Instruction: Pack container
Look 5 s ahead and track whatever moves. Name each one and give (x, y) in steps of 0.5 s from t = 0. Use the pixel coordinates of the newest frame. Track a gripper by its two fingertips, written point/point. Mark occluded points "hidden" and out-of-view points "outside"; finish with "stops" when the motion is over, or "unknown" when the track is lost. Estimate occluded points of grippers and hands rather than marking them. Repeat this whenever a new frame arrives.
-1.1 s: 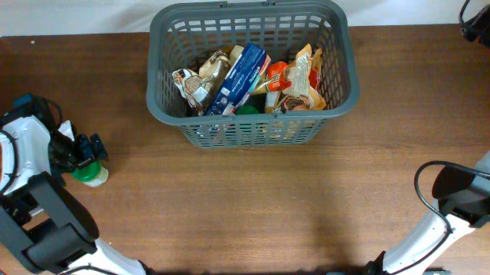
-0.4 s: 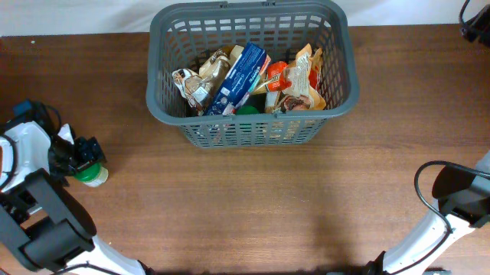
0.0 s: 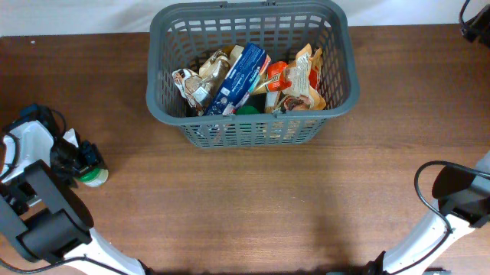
small jar with green lid: (93, 175) (86, 149) (114, 83) (161, 31) hidden hidden (247, 108) stops
left gripper: (105, 166)/(76, 185) (98, 139)/(69, 156) (124, 81)/(101, 85) (186, 53)/(168, 44) (242, 96)/(220, 94) (260, 109)/(233, 110) (238, 106)/(211, 102) (163, 89)/(146, 70) (89, 71)/(81, 37) (76, 76)/(64, 43) (77, 76)/(65, 43)

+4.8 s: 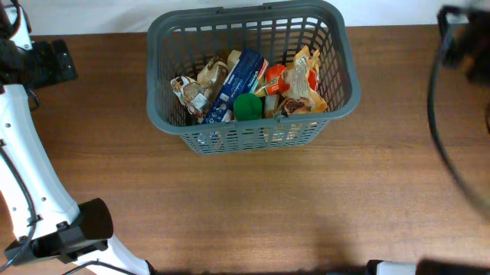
left gripper: (77, 76)/(65, 43) (77, 76)/(66, 43) (77, 76)/(65, 43) (77, 76)/(65, 43) (82, 80)/(72, 46) (91, 115)/(113, 97) (100, 157)/(162, 159) (126, 165)/(180, 170) stops
right gripper: outside (451, 137)/(488, 170) (407, 157)/(457, 186) (390, 164)/(441, 190) stops

